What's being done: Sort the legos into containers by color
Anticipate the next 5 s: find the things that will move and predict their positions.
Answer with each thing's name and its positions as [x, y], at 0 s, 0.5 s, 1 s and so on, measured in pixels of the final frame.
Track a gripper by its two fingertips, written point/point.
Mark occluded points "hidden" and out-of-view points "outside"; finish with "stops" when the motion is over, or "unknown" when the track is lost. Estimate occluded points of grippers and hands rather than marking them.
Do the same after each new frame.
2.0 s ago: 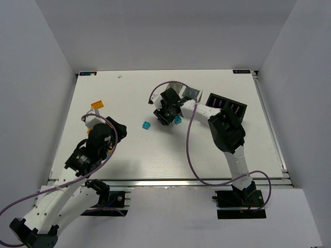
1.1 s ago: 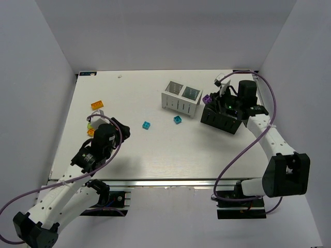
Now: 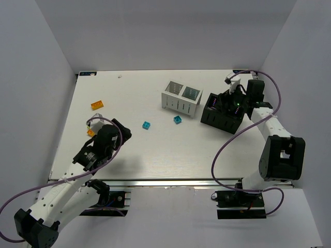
rounded yellow-orange lego: hidden hidden [108, 148] [108, 148] [108, 148] [108, 148] [114, 138] [120, 127] [135, 126] stops
long teal lego brick: hidden hidden [103, 153] [103, 153] [103, 153] [103, 153] [110, 143] [118, 133] [133, 132] stops
robot's left gripper: [116, 140]/[128, 130] [113, 150]/[120, 142] [104, 153]/[116, 140] [98, 153]/[110, 141] [97, 152]/[108, 141] [98, 153]/[109, 143] [102, 151]/[110, 142] [117, 131]/[122, 121] [134, 129]/[138, 119] stops
robot's right gripper: [214, 106]/[225, 97] [199, 110]/[201, 104] [189, 120]/[192, 110] [189, 123]/[192, 113] [189, 124]/[191, 113] [188, 125]/[190, 114] [182, 131]/[183, 121] [157, 137]/[164, 131] [141, 130]/[150, 126] [135, 129]/[144, 125] [136, 127]/[141, 125]

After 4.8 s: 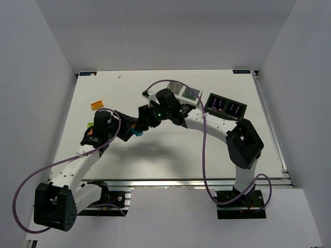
rounded yellow-orange lego: [137, 126] [137, 125] [137, 124] [152, 112] [165, 101] [166, 101] [165, 103] [164, 104] [165, 102] [174, 90] [176, 86]
long teal lego brick: [136, 131] [135, 131] [135, 130] [149, 117] [160, 107] [161, 107] [159, 109] [158, 112] [157, 116] [154, 119] [151, 120]
robot's left gripper: [135, 130]/[139, 120] [135, 130]/[139, 120] [133, 128]/[138, 115] [130, 120]/[136, 108] [139, 108]/[144, 105] [152, 107]/[154, 109] [156, 109]/[158, 111] [158, 109]/[158, 109] [157, 113]/[158, 114] [153, 117]/[154, 118] [148, 119]/[150, 119]
robot's right gripper: [134, 129]/[142, 125] [136, 126]/[140, 125] [138, 127]/[142, 125] [154, 114]/[157, 113] [167, 106]/[166, 104] [168, 104]/[166, 103] [166, 105]/[165, 104] [164, 107]/[163, 107] [166, 106]/[165, 104] [176, 92]/[178, 88] [177, 91]/[181, 87]

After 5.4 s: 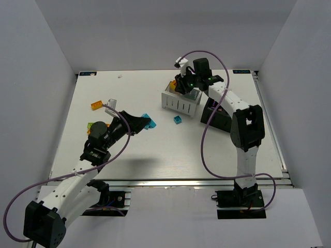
rounded yellow-orange lego: [175, 85] hidden [175, 93] hidden hidden hidden [175, 93] stops
long teal lego brick: [149, 121] [154, 111] [168, 101] [183, 92] [192, 88] [191, 95] stops
robot's left gripper: [147, 119]/[150, 118] [151, 112]/[154, 111] [169, 96]/[172, 96] [185, 90]/[190, 89] [190, 85]/[194, 85] [185, 87]/[198, 85] [159, 83]/[175, 81] [120, 129]/[134, 121] [115, 138]/[128, 129] stops
robot's right gripper: [176, 90]/[179, 86] [173, 92]/[180, 84] [204, 72]/[204, 72] [210, 95]/[210, 95] [212, 103]/[213, 102] [210, 108]/[215, 102] [195, 123]/[198, 113] [172, 128]/[179, 119] [174, 128]/[183, 120] [173, 124]/[181, 118] [174, 121]/[178, 118]

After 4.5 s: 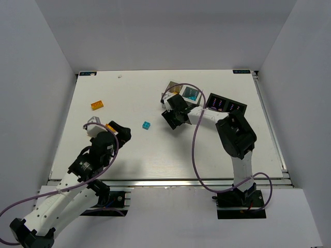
robot's left gripper: [116, 138]/[129, 129] [116, 139]/[129, 129] [117, 139]/[129, 130] [119, 138]/[131, 129] [122, 136]/[136, 129] [133, 132]/[141, 129] [135, 127]/[149, 128] [140, 124]/[151, 127] [144, 124]/[149, 126] [151, 113]/[157, 114] [172, 88]/[177, 88]
robot's right gripper: [173, 125]/[181, 118] [174, 121]/[179, 118] [169, 115]/[172, 110] [187, 91]/[191, 88] [185, 94]/[192, 89] [187, 103]/[192, 92] [188, 120]/[190, 110] [189, 123]/[191, 113] [189, 122]/[191, 112] [196, 106]/[196, 106] [202, 96]/[202, 96]

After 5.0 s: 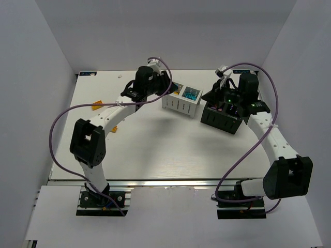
robot's left gripper: [172, 88]/[177, 88] [186, 85]/[190, 85] [187, 86]/[194, 85] [186, 87]/[194, 86] [168, 93]/[176, 92] [111, 114]/[126, 107] [98, 125]/[113, 115] [86, 133]/[100, 120] [84, 137]/[98, 123] [83, 138]/[97, 124] [84, 140]/[97, 126]
robot's right gripper: [202, 96]/[202, 96] [205, 98]/[206, 98] [206, 98]/[208, 97] [206, 98]/[208, 96] [199, 114]/[205, 101] [173, 131]/[175, 117] [133, 132]/[137, 119] [117, 137]/[122, 124] [111, 135]/[117, 122] [111, 133]/[115, 126] [114, 135]/[116, 130]

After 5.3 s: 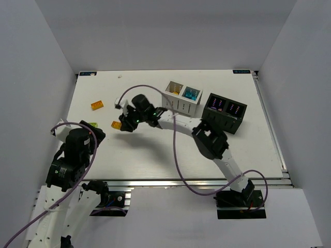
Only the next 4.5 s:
rectangular orange lego brick: [117, 126] [147, 99] [172, 78] [174, 85] [175, 91] stops
robot's left gripper: [88, 143]/[100, 129] [99, 140]/[111, 127] [101, 138]/[113, 126] [102, 137]/[114, 125] [104, 119]/[116, 108] [94, 117]/[101, 106] [98, 107]/[99, 94] [97, 109]/[96, 96] [95, 109]/[94, 99] [96, 109]/[96, 103]
robot's right gripper: [121, 129]/[123, 124] [162, 86]/[165, 81] [176, 84]/[179, 78] [178, 91]/[181, 84] [179, 85]/[187, 72] [183, 102]/[186, 95] [184, 110]/[187, 104] [187, 109]/[190, 103] [189, 108]/[191, 103] [189, 107]/[192, 102]

